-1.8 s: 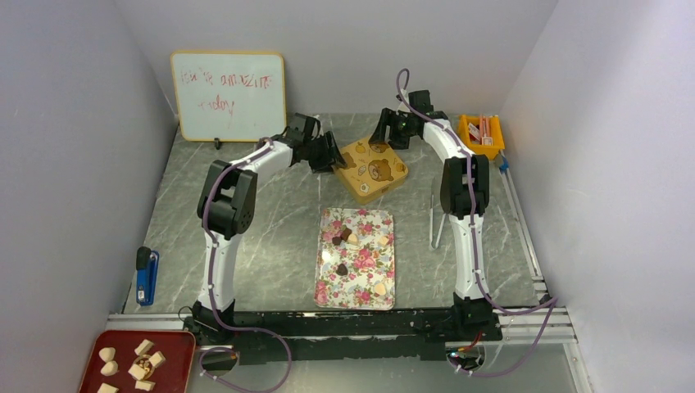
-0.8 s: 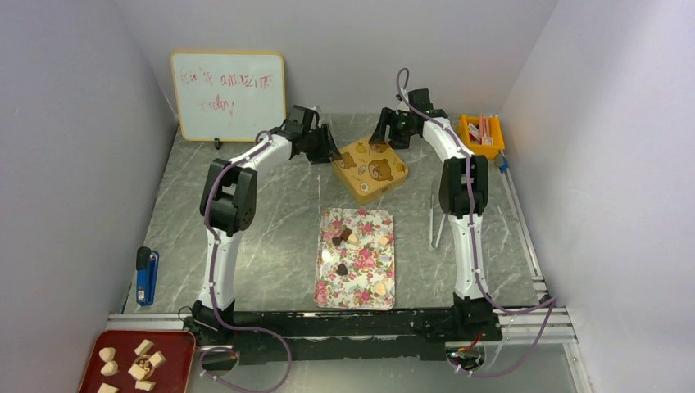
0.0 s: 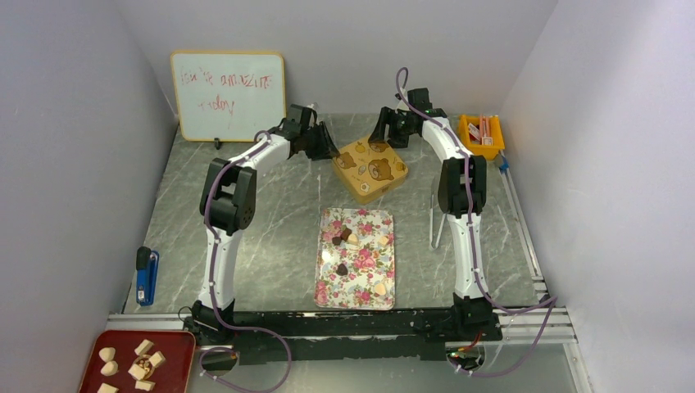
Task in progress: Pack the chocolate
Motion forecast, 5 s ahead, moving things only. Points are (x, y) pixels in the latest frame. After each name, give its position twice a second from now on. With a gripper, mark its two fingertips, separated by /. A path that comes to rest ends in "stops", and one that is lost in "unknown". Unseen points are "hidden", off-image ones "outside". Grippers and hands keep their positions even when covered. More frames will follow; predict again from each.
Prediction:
robot's left gripper: (332, 158)/(339, 155) (333, 158)/(339, 156) (333, 158)/(338, 156) (330, 158)/(338, 156) (327, 157)/(337, 155) (324, 156)/(334, 155) (321, 154)/(330, 154) (328, 146)/(330, 146) (334, 143)/(334, 143) (333, 151)/(333, 151) (335, 157)/(335, 157)

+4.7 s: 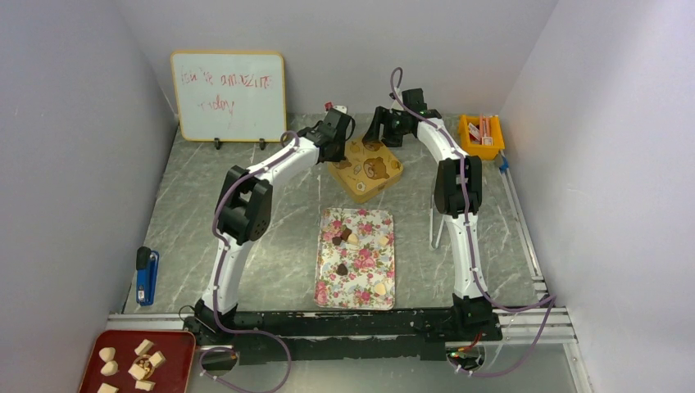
robot's left gripper: (335, 158)/(335, 158) (334, 157)/(334, 157) (332, 152)/(333, 152) (330, 146)/(332, 146) (328, 155)/(329, 154) (324, 157)/(326, 157) (322, 180)/(323, 180) (328, 182)/(328, 181) stops
robot's right gripper: (363, 142)/(378, 147) (363, 142)/(377, 147) (360, 143)/(379, 149) (360, 144)/(379, 150) (359, 142)/(379, 148) (362, 133)/(382, 138) (381, 135)/(402, 139) (401, 139)/(411, 141) (399, 154)/(404, 155) (390, 158)/(395, 159) (390, 163)/(395, 164)

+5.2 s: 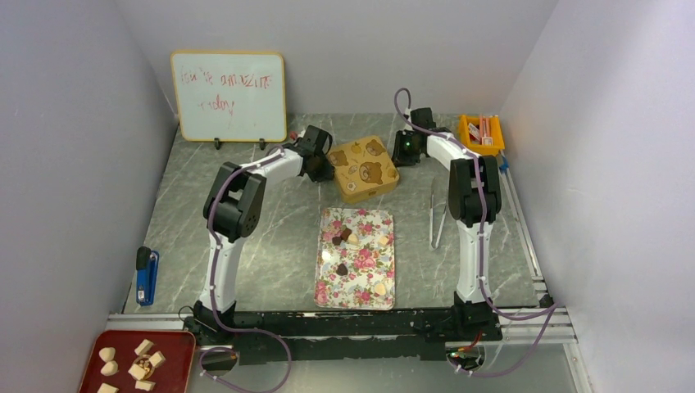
robot's left gripper: (331, 178)/(331, 178) (330, 172)/(330, 172) (330, 168)/(330, 168) (329, 168)/(329, 168) (329, 169)/(329, 169) (327, 171)/(328, 171) (320, 168)/(320, 167) (312, 161)/(312, 160) (311, 173)/(311, 173) (314, 179)/(314, 179) (316, 179)/(316, 179)

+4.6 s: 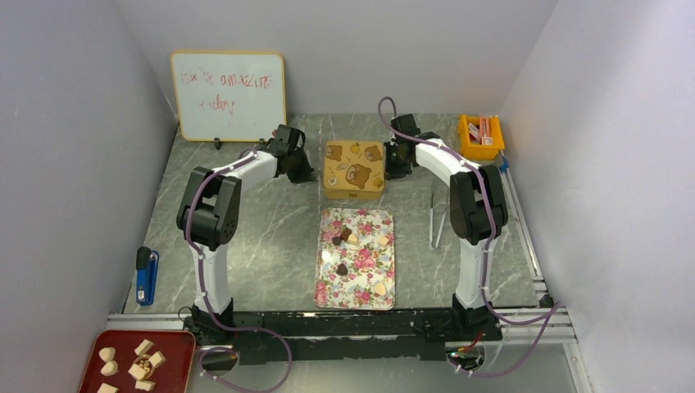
robot's left gripper: (315, 179)/(315, 179) (317, 179)/(317, 179) (321, 183)/(321, 183) (322, 185)/(322, 185) (324, 184)/(324, 184) (324, 184)/(324, 184) (326, 185)/(326, 185) (321, 186)/(322, 186) (309, 167)/(321, 161) (319, 155)/(331, 150) (322, 155)/(334, 149)
robot's right gripper: (386, 178)/(388, 178) (386, 176)/(388, 176) (385, 176)/(387, 176) (384, 176)/(386, 176) (385, 173)/(387, 173) (385, 170)/(387, 171) (382, 162)/(384, 162) (389, 158)/(396, 160) (386, 157)/(397, 159) (383, 151)/(395, 154) (381, 152)/(393, 155)

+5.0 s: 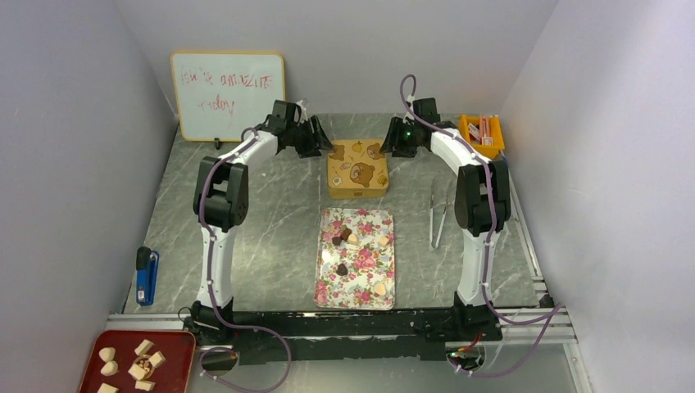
robot's right gripper: (381, 151)/(393, 155) (378, 154)/(390, 158) (375, 150)/(386, 154) (375, 149)/(382, 151) (376, 150)/(382, 152) (378, 148)/(384, 151) (383, 145)/(388, 147) (381, 143)/(383, 145) (378, 141)/(380, 143) (378, 136)/(379, 138) (377, 131)/(378, 133)

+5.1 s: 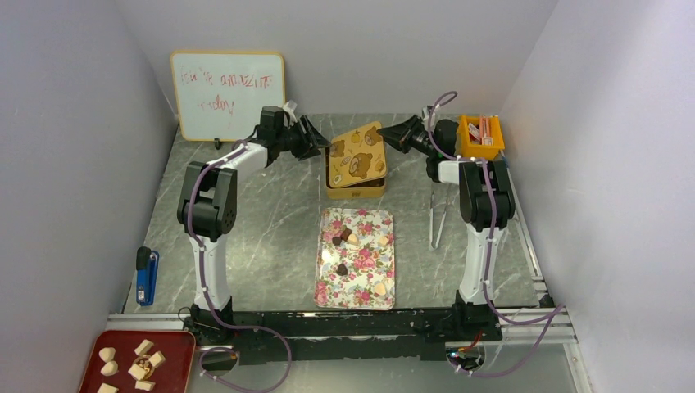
robot's left gripper: (321, 152)/(331, 144) (322, 152)/(331, 144) (321, 153)/(330, 145) (320, 151)/(328, 142) (319, 150)/(327, 142) (321, 150)/(329, 141) (321, 150)/(329, 142) (320, 156)/(328, 148) (326, 163)/(334, 156) (328, 165)/(337, 157) (323, 167)/(333, 160)

